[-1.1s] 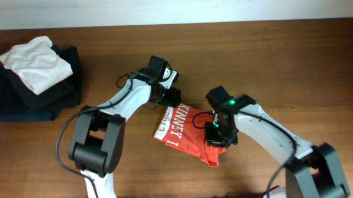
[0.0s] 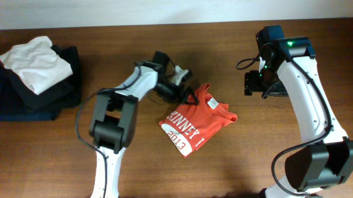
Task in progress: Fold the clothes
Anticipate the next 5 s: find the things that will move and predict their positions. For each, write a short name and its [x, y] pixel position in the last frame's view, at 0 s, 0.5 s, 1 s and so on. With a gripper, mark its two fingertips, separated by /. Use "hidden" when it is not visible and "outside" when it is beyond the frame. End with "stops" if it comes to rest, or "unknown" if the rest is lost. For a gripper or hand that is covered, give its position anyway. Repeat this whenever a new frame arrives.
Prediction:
red printed T-shirt: [197, 120] [118, 84] [39, 47] [40, 55] [42, 64] [42, 68] [38, 67] stops
robot's left gripper: [187, 103]/[198, 103] [125, 56]/[126, 56] [28, 37]/[28, 37] outside/[13, 39] [38, 54]/[53, 44] [39, 67]/[49, 56] [101, 60]/[126, 60] [99, 123]/[125, 118] [75, 137]/[110, 135] [75, 170]/[111, 168] [75, 170]/[111, 168]
robot's right gripper: [250, 94]/[273, 95] [262, 94]/[286, 97] [264, 95]/[288, 98] [265, 96]/[289, 100] [265, 98]/[289, 101] [264, 98]/[289, 102] [260, 99]/[287, 106] [250, 136]/[276, 143] [270, 164]/[308, 163] [252, 164]/[282, 160] [252, 119]/[283, 113]

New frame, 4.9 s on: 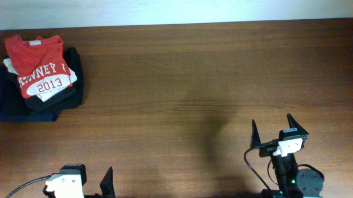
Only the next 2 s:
robot's left gripper: [75, 170]/[111, 168] [75, 169]/[111, 168] [75, 169]/[111, 168] [86, 136]/[117, 135] [88, 126]/[118, 126]
robot's right gripper: [254, 121]/[287, 115] [249, 122]/[279, 116] stops

